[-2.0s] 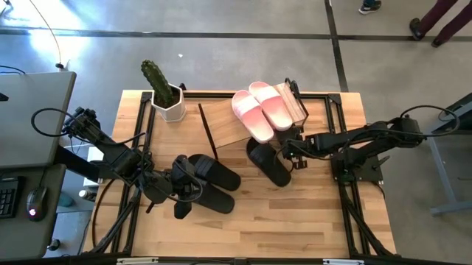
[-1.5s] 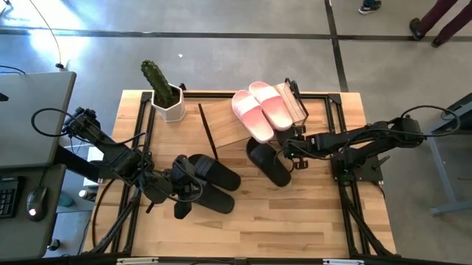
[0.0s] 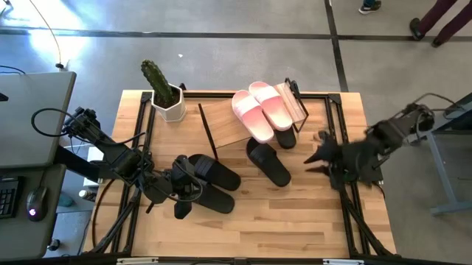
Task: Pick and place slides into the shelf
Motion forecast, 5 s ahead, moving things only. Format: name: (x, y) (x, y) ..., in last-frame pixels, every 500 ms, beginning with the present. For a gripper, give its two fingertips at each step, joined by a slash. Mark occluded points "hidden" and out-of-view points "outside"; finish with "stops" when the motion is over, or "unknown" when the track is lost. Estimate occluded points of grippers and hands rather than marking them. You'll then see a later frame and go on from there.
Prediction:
black slide sandal: (268, 162) (268, 162) (268, 162) (268, 162) (268, 162) (268, 162) (268, 161) (265, 159) (266, 153) (268, 143) (265, 139)
robot's right gripper: (305, 171)/(304, 165) (300, 185)/(299, 179) (292, 188)/(291, 183) (288, 184)/(286, 180) (286, 185)/(284, 177) (286, 188)/(283, 180) (284, 183)/(282, 176) (281, 176)/(281, 176) (276, 171)/(276, 170) (274, 159)/(274, 158) (272, 151)/(272, 150)

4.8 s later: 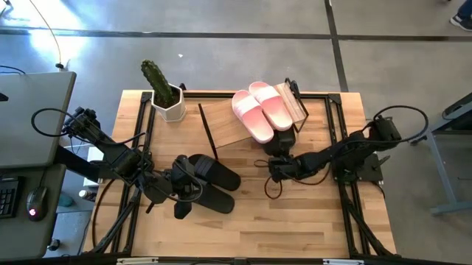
robot's right gripper: (273, 152)/(273, 152) (272, 152)/(272, 151) (273, 155)/(273, 151) (271, 159)/(272, 155) (271, 160)/(272, 156) (272, 162)/(273, 154) (274, 159)/(275, 152) (292, 166)/(293, 161) (296, 172)/(296, 172) (288, 168)/(288, 168) (280, 162)/(280, 162)

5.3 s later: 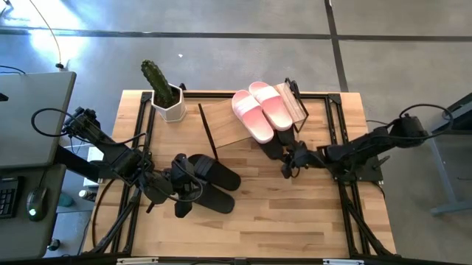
robot's left gripper: (207, 187)/(207, 187) (207, 187)/(207, 187) (210, 188)/(210, 188) (219, 199)/(219, 199) (222, 216)/(222, 216) (218, 214)/(218, 214) (214, 211)/(214, 211) (207, 211)/(207, 211) (200, 196)/(200, 196) (201, 191)/(206, 195) (196, 192)/(204, 197)
robot's right gripper: (278, 157)/(278, 157) (277, 151)/(277, 151) (277, 151)/(277, 151) (275, 160)/(275, 160) (283, 167)/(283, 167) (295, 162)/(295, 162) (300, 157)/(300, 157) stops

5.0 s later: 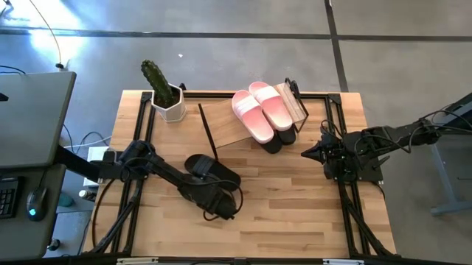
black slide sandal: (206, 194) (205, 194) (214, 205) (248, 218) (268, 192) (257, 179) (250, 173) (244, 168) stops
robot's left gripper: (196, 192)/(204, 197) (194, 190)/(194, 190) (202, 202)/(202, 202) (247, 202)/(247, 202) (258, 178)/(258, 178) (249, 168)/(249, 168) (240, 161)/(240, 161) (234, 158)/(234, 158) (233, 158)/(233, 158) (231, 160)/(233, 163) (237, 163)/(241, 170)

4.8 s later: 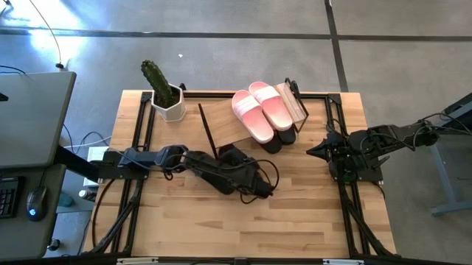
robot's left gripper: (233, 163)/(238, 169) (237, 163)/(241, 170) (236, 167)/(242, 175) (232, 181)/(237, 190) (225, 202)/(229, 209) (209, 211)/(211, 215) (215, 201)/(217, 206) (199, 155)/(202, 158) (198, 172)/(198, 172) (201, 177)/(206, 181) (203, 172)/(212, 179)

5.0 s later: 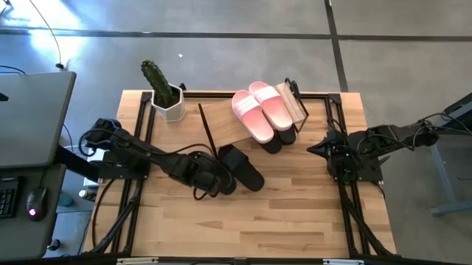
black slide sandal: (210, 173) (210, 173) (209, 174) (212, 179) (214, 184) (241, 200) (266, 188) (275, 175) (276, 161) (275, 153) (274, 154)
robot's left gripper: (203, 172)/(212, 179) (200, 167)/(208, 174) (199, 162)/(204, 167) (201, 164)/(201, 165) (198, 174)/(198, 174) (225, 184)/(225, 184) (254, 172)/(254, 172) (260, 163)/(260, 163) (259, 143)/(259, 143) stops
robot's right gripper: (306, 150)/(306, 150) (307, 150)/(307, 150) (307, 150)/(307, 150) (307, 150)/(307, 150) (307, 150)/(307, 150) (307, 151)/(307, 151) (314, 155)/(314, 155) (320, 172)/(317, 168) (306, 172)/(301, 164) (290, 170)/(286, 163) (287, 181)/(280, 170)

